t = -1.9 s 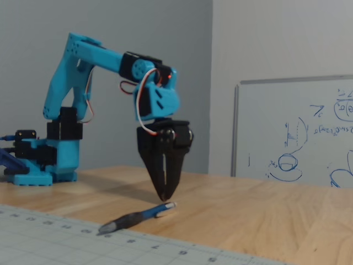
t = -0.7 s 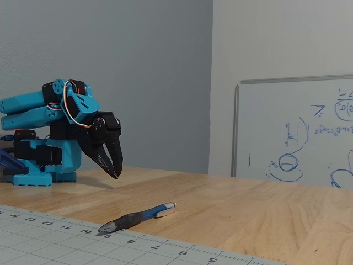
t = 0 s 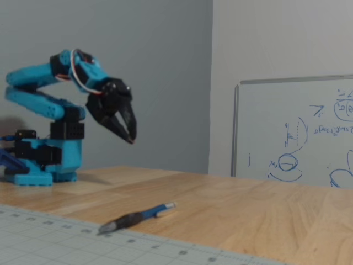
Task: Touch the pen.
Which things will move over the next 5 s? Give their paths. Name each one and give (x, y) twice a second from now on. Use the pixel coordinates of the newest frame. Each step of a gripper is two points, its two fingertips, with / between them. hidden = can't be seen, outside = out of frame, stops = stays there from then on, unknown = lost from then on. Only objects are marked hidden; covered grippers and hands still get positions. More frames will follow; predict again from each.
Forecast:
black robot gripper: (131, 144)/(134, 141) (144, 164)/(146, 163) (161, 192)/(163, 191) (164, 207)/(166, 206) (163, 211)/(165, 209) (162, 200)/(164, 199) (155, 203)/(157, 201) (150, 207)/(152, 206) (155, 202)/(157, 201) (152, 213)/(154, 211) (157, 206)/(160, 205)

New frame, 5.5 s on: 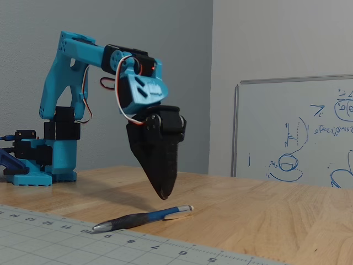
black robot gripper: (163, 199)/(165, 198) (169, 198)/(172, 197) (183, 194)/(186, 192) (185, 197)/(187, 195) (184, 202)/(186, 200) (182, 207)/(185, 205) (182, 209)/(184, 207) stops

